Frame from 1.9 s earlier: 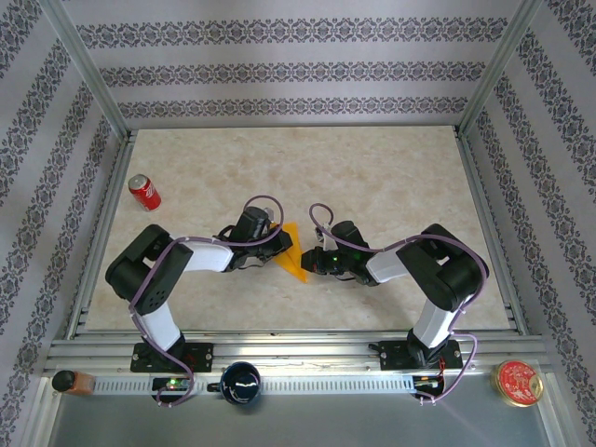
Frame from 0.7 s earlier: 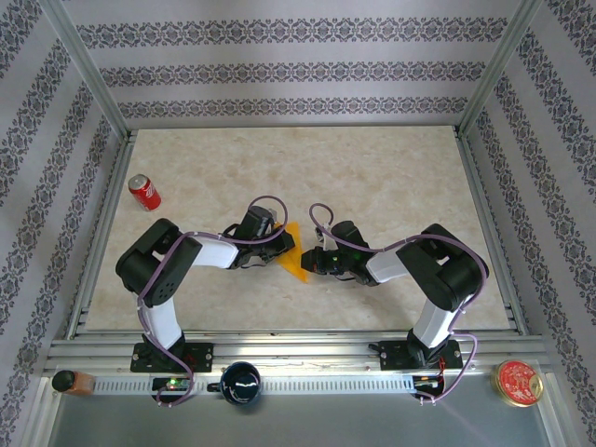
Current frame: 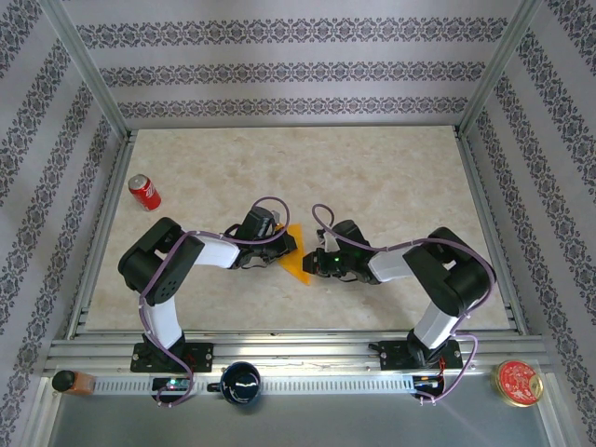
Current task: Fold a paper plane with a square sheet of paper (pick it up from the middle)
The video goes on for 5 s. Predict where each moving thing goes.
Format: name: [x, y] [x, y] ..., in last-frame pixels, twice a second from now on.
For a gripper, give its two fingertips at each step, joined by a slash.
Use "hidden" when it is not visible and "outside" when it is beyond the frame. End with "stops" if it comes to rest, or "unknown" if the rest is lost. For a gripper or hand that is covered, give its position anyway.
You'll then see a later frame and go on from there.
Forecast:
robot's right gripper: [300, 267]/[302, 267] [303, 274]/[304, 274] [305, 277]/[305, 277] [308, 278]/[311, 279] [298, 259]/[299, 259] [296, 267]/[296, 267] [297, 271]/[298, 272] [300, 276]/[300, 276] [303, 283]/[303, 283] [309, 293]/[310, 293] [303, 271]/[303, 271]

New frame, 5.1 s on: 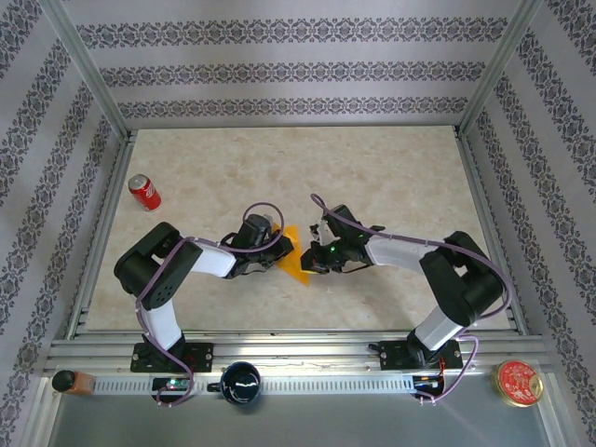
robot's left gripper: [292, 247]/[292, 247] [290, 247]/[291, 247] [290, 248]/[290, 248] [290, 248]/[290, 248] [289, 248]/[290, 248] [288, 248]/[288, 247] [284, 248]/[285, 247] [274, 242]/[275, 241] [258, 230]/[259, 230] [287, 238]/[288, 237] [285, 246]/[286, 246]
robot's right gripper: [300, 268]/[301, 269] [292, 267]/[292, 267] [303, 280]/[303, 280] [314, 276]/[314, 276] [291, 256]/[291, 256] [296, 266]/[296, 266] [298, 267]/[298, 267] stops

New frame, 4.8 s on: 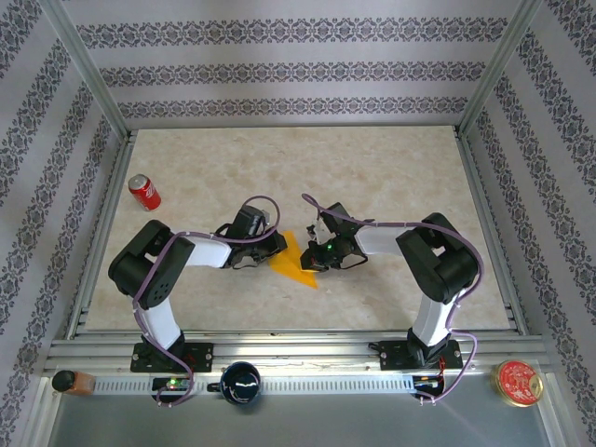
robot's left gripper: [285, 246]/[286, 246] [285, 246]/[286, 246] [285, 247]/[286, 247] [285, 247]/[286, 247] [283, 246]/[284, 246] [284, 246]/[284, 246] [284, 246]/[285, 246] [294, 243]/[295, 243] [292, 259]/[293, 259] [283, 251]/[283, 251] [261, 235]/[262, 234]
robot's right gripper: [302, 268]/[302, 268] [289, 261]/[289, 261] [294, 270]/[294, 270] [310, 284]/[310, 284] [318, 286]/[319, 286] [296, 267]/[298, 267] [300, 274]/[300, 274] stops

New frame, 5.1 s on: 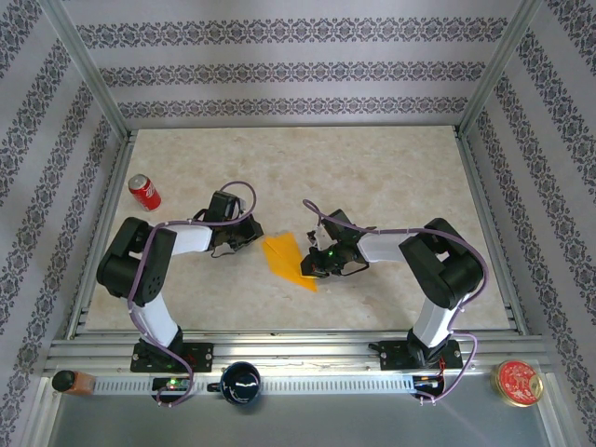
robot's left gripper: [261, 234]/[262, 233] [283, 242]/[284, 242] [281, 253]/[282, 252] stops
robot's right gripper: [302, 275]/[302, 275] [302, 275]/[302, 275] [300, 275]/[301, 275] [287, 265]/[288, 265] [302, 286]/[303, 286] [320, 298]/[321, 298] [319, 284]/[324, 287] stops

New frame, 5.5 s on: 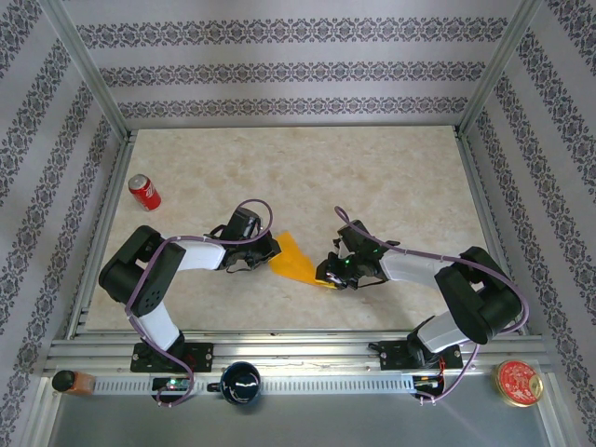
orange folded paper: [292, 260] [292, 260] [291, 261] [298, 252] [322, 227] [346, 202] [339, 210] [315, 238] [314, 241] [312, 243] [312, 248]
robot's left gripper: [279, 251]/[279, 251] [279, 251]/[279, 251] [279, 251]/[279, 251] [279, 251]/[279, 251] [279, 241]/[284, 238] [270, 227]/[277, 224] [245, 230]/[253, 226] [229, 232]/[238, 227] [254, 240]/[260, 236] [271, 238]/[276, 235] [299, 235]/[300, 235]
robot's right gripper: [316, 279]/[321, 282] [310, 275]/[315, 278] [308, 276]/[313, 279] [306, 276]/[308, 277] [308, 268]/[309, 268] [352, 232]/[352, 232] [352, 232]/[353, 232] [311, 269]/[318, 264] [319, 249]/[320, 249] [317, 258]/[317, 259] [310, 265]/[310, 266]

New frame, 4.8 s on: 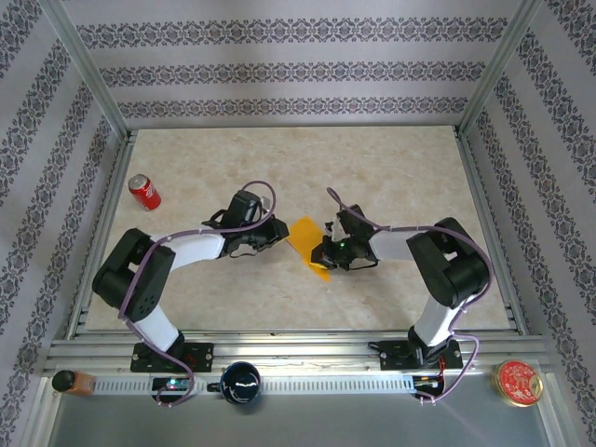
orange folded paper: [309, 245] [316, 251] [320, 254] [323, 257] [323, 258] [323, 257] [324, 256] [323, 257] [316, 257] stops
robot's left gripper: [287, 235]/[289, 234] [306, 241]/[306, 241] [308, 246]/[309, 246] [314, 247]/[314, 247] [314, 248]/[314, 248] [314, 248]/[314, 248] [314, 248]/[314, 248] [314, 239]/[317, 237] [314, 242]/[314, 242] [312, 247]/[312, 247] [312, 247]/[312, 247]
robot's right gripper: [310, 262]/[311, 263] [312, 266]/[313, 267] [340, 239]/[344, 244] [339, 254]/[343, 259] [337, 254]/[342, 259] [330, 241]/[333, 244] [329, 241]/[331, 242] [332, 244]/[332, 244] [328, 247]/[329, 248] [325, 246]/[328, 250] [324, 244]/[327, 248]

